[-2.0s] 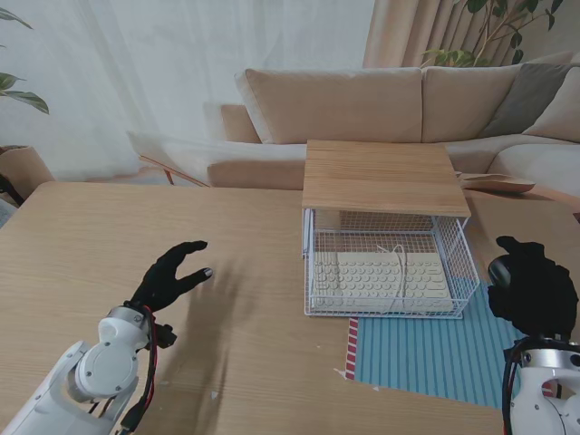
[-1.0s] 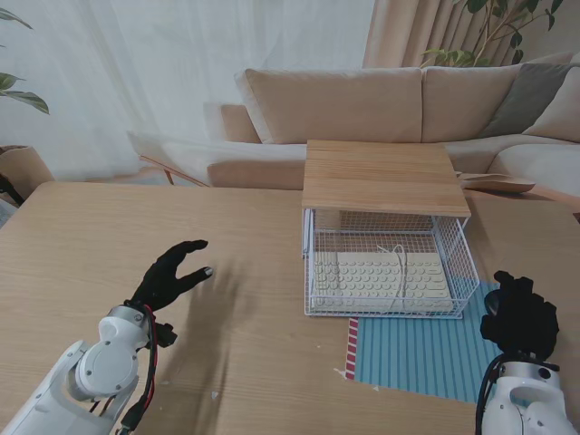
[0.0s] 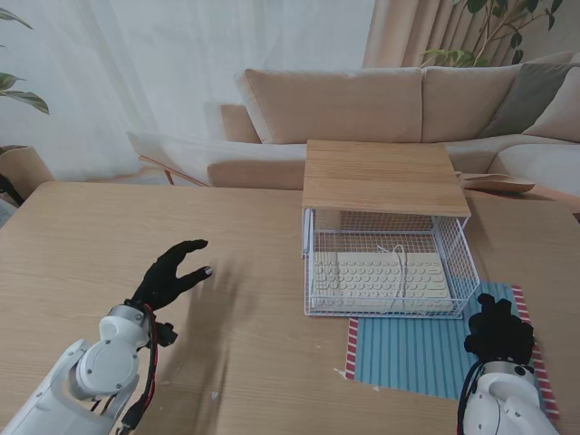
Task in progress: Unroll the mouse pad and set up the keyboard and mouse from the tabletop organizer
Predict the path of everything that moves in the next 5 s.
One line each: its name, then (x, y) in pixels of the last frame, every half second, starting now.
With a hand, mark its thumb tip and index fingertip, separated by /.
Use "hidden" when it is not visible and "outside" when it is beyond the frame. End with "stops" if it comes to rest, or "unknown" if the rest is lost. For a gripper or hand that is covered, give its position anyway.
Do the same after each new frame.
left hand: (210, 270)/(207, 243) (210, 270)/(207, 242) (209, 269)/(206, 241) (210, 270)/(206, 242) (210, 270)/(207, 242) (208, 269)/(204, 241) (207, 268)/(202, 240) (207, 268)/(203, 241) (212, 272)/(208, 241) (218, 278)/(214, 241) (254, 287)/(256, 232)
right hand: (469, 338)/(479, 297) (469, 339)/(478, 300) (466, 333)/(479, 292) (470, 309)/(483, 264) (429, 274)/(433, 225) (368, 260)/(363, 219) (350, 257)/(346, 221) (347, 260)/(345, 230) (347, 261)/(347, 234) (347, 263)/(350, 237) (348, 262)/(351, 237)

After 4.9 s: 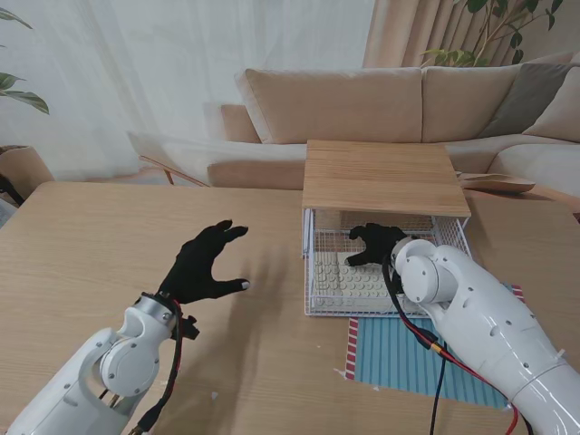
left hand: (247, 285)/(246, 229) (280, 299)/(296, 241) (302, 303)/(319, 248) (316, 302)/(330, 253) (316, 294)/(331, 256) stops
right hand: (347, 262)/(351, 237) (349, 263)/(353, 237) (350, 262)/(354, 238) (350, 262)/(354, 239) (349, 262)/(354, 242) (348, 261)/(355, 247) (347, 258)/(356, 249) (348, 255)/(357, 249) (350, 253)/(358, 247) (351, 254)/(359, 245) (353, 260)/(357, 243)

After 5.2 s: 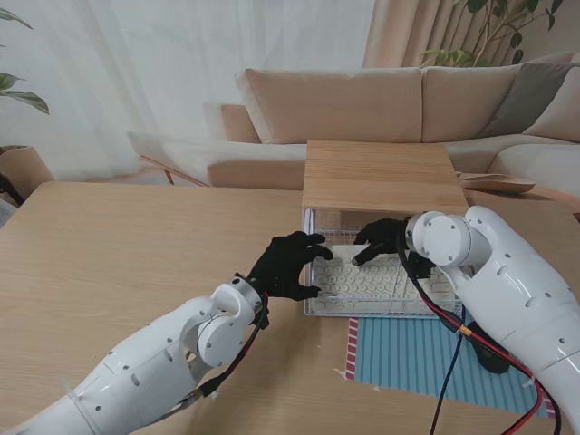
white keyboard: (382, 278) (382, 278) (382, 278) (382, 278) (382, 278) (382, 278) (382, 275) (381, 271) (381, 264) (382, 255) (379, 245)
left hand: (319, 291)/(332, 257) (319, 290)/(331, 255) (319, 289)/(333, 245) (319, 289)/(334, 242) (318, 289)/(334, 242) (317, 289)/(332, 241) (304, 273)/(314, 222) (289, 261)/(289, 209) (267, 257)/(263, 209) (257, 255)/(250, 210) (265, 258)/(256, 207)
right hand: (354, 262)/(355, 242) (361, 269)/(352, 244) (360, 273)/(353, 245) (361, 272)/(354, 245) (364, 273)/(355, 246) (365, 275)/(356, 247) (366, 276)/(355, 247) (365, 269)/(353, 240) (367, 260)/(353, 232) (369, 251)/(354, 222) (367, 242)/(354, 212)

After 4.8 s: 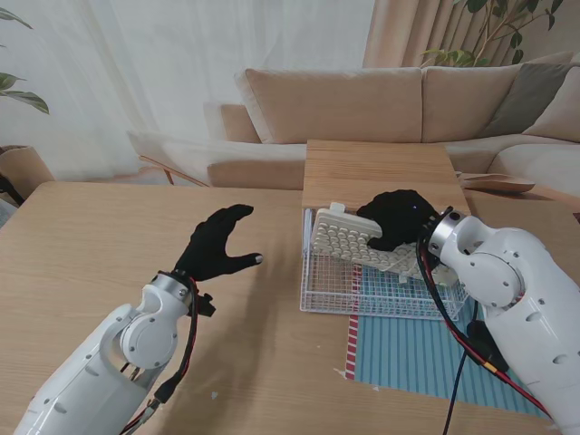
white keyboard: (383, 247) (371, 240) (356, 237) (347, 240) (346, 241) (349, 242) (352, 244) (355, 247) (356, 250) (356, 250) (352, 245)
left hand: (261, 259)/(252, 209) (271, 256)/(263, 202) (282, 255)/(275, 195) (293, 253)/(285, 204) (303, 249)/(293, 218) (306, 251)/(297, 219) (309, 253)/(301, 220) (311, 256)/(303, 221) (312, 258)/(303, 222) (312, 257)/(302, 222) (308, 254)/(297, 219)
right hand: (370, 244)/(356, 215) (362, 238)/(349, 208) (350, 238)/(336, 208) (338, 242)/(321, 213) (331, 245)/(314, 216) (335, 247)/(319, 211) (342, 249)/(329, 205) (365, 250)/(354, 203) (381, 269)/(371, 226) (382, 272)/(376, 233) (376, 263)/(372, 230)

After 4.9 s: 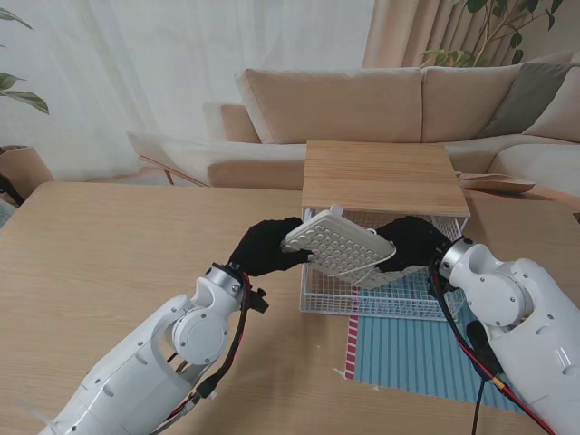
white keyboard: (355, 248) (342, 237) (320, 227) (302, 238) (291, 265) (285, 294) (278, 324) (277, 340) (281, 344) (284, 348) (286, 353)
left hand: (312, 256)/(302, 221) (298, 246)/(285, 211) (277, 239)/(254, 205) (254, 253)/(221, 223) (240, 279)/(205, 250) (231, 306)/(197, 278) (224, 336)/(193, 310) (216, 346)/(190, 319) (205, 337)/(185, 308) (194, 328)/(180, 298) (200, 302)/(187, 271)
right hand: (377, 266)/(374, 233) (372, 252)/(364, 220) (359, 238)/(351, 203) (343, 244)/(333, 205) (331, 270)/(319, 231) (324, 298)/(312, 259) (317, 325)/(306, 286) (315, 337)/(305, 298) (317, 338)/(307, 299) (319, 339)/(308, 301) (321, 342)/(311, 306)

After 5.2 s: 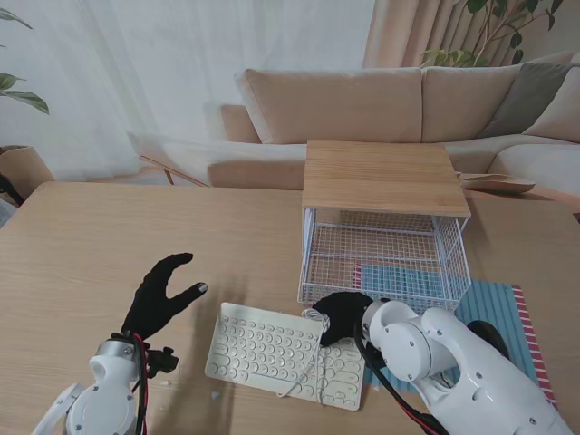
white wire drawer: (381, 261) (381, 261) (381, 261) (381, 261) (381, 261) (381, 250) (379, 235) (377, 227) stops
left hand: (205, 287)/(192, 256) (209, 280)/(194, 250) (210, 278)/(196, 248) (212, 278)/(200, 249) (215, 279)/(203, 250) (218, 282)/(210, 250) (233, 285)/(228, 253) (235, 287)/(230, 254) (236, 287)/(232, 255) (234, 287)/(229, 253) (232, 286)/(227, 252)
right hand: (323, 343)/(313, 309) (322, 343)/(311, 315) (320, 337)/(312, 307) (340, 335)/(335, 313) (351, 331)/(348, 312) (352, 314)/(350, 296) (348, 289)/(345, 271) (345, 275)/(343, 258) (342, 267)/(341, 250) (340, 262)/(338, 237) (323, 272)/(325, 237)

